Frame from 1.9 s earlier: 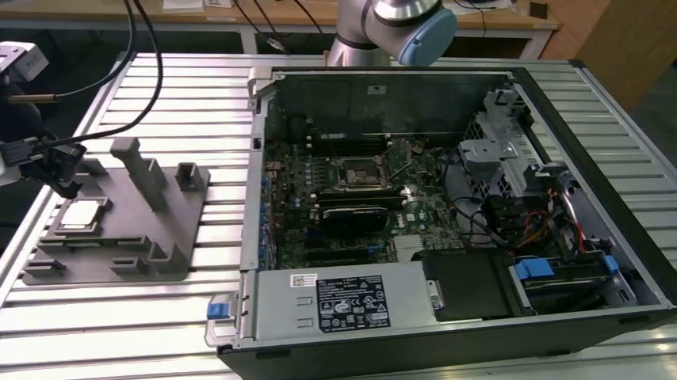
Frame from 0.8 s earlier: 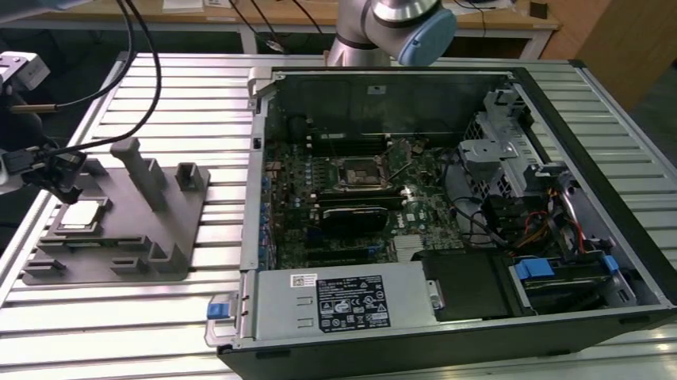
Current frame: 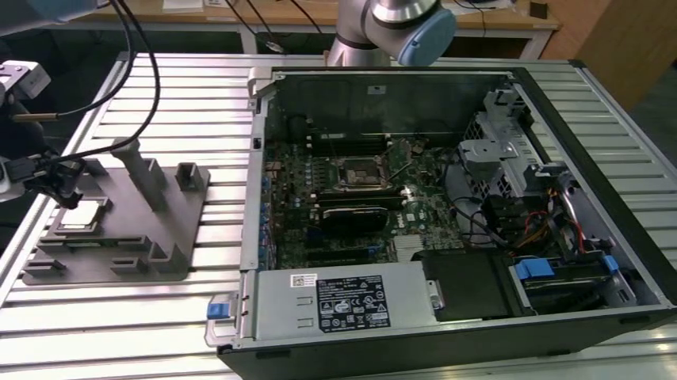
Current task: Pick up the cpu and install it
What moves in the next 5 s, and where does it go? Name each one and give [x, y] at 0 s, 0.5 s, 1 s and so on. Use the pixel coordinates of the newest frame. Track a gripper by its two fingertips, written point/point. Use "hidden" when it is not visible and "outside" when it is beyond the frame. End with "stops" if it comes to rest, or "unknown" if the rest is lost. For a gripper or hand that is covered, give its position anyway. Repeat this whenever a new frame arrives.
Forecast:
gripper: [74, 203]/[74, 203] [75, 207]/[75, 207] [77, 210]/[76, 210] [78, 210]/[78, 210] [79, 211]/[79, 211] [80, 211]/[78, 210] [86, 211]/[72, 210] [91, 211]/[66, 209] stops

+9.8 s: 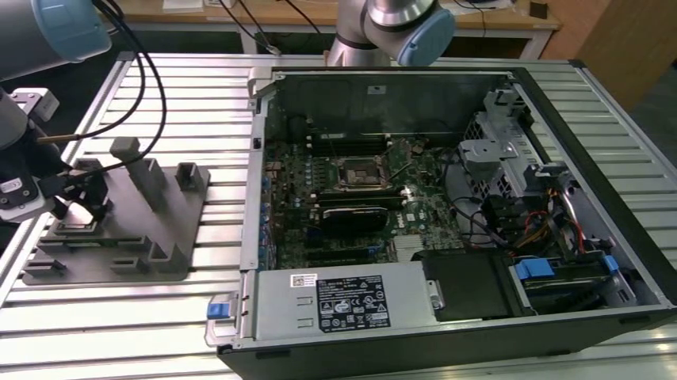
silver square CPU: [80, 214] [80, 214] [80, 214] [79, 213] [77, 210] [75, 209] [73, 207] [72, 205] stops
gripper: [101, 214]/[68, 214] [100, 214]/[69, 214] [100, 214]/[70, 214] [98, 212]/[69, 212] [96, 210]/[67, 210] [95, 208]/[65, 209] [94, 207]/[64, 207] [93, 205]/[63, 206] [92, 204]/[62, 204] stops

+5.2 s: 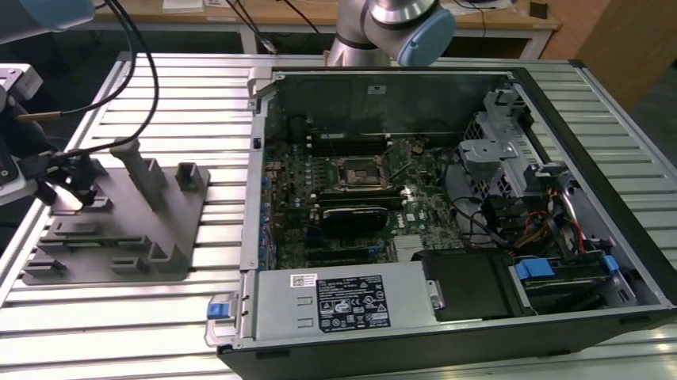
silver square CPU: [69, 199] [67, 198] [65, 196] [64, 194] [62, 192] [59, 190] [57, 188] [55, 186] [53, 185] [51, 182] [49, 180]
gripper: [89, 200]/[58, 200] [88, 198]/[57, 198] [86, 196]/[55, 196] [84, 194]/[53, 194] [83, 192]/[51, 192] [81, 189]/[49, 190] [80, 187]/[47, 188] [78, 185]/[45, 185] [76, 183]/[43, 183] [74, 180]/[42, 181] [73, 178]/[40, 178]

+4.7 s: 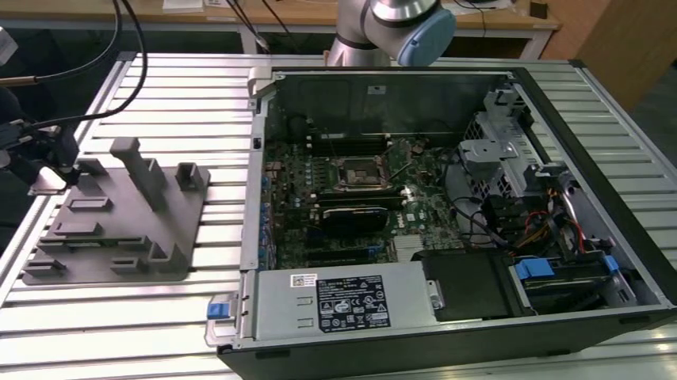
silver square CPU: [50, 182] [48, 179] [46, 176] [44, 174] [41, 171] [39, 168] [37, 166] [34, 162] [30, 158] [26, 154] [23, 151]
gripper: [74, 179]/[41, 180] [72, 177]/[39, 177] [70, 175]/[37, 175] [68, 172]/[35, 172] [67, 170]/[33, 170] [65, 167]/[31, 167] [63, 165]/[29, 165] [61, 162]/[27, 162] [59, 158]/[24, 158] [55, 153]/[20, 153] [51, 148]/[15, 148]

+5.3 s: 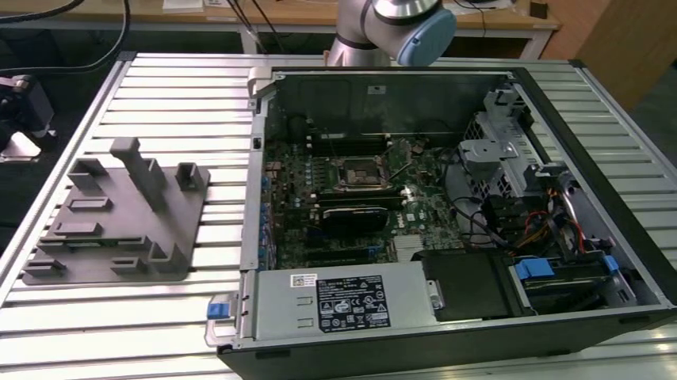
silver square CPU: [20, 148] [16, 142] [10, 134] [3, 126] [3, 122] [2, 118] [1, 115] [1, 112] stops
gripper: [49, 145]/[13, 145] [45, 140]/[8, 141] [40, 134]/[2, 134] [34, 127]/outside [28, 120]/outside [23, 114]/outside [19, 110]/outside [17, 106]/outside [17, 106]/outside [19, 106]/outside [23, 106]/outside

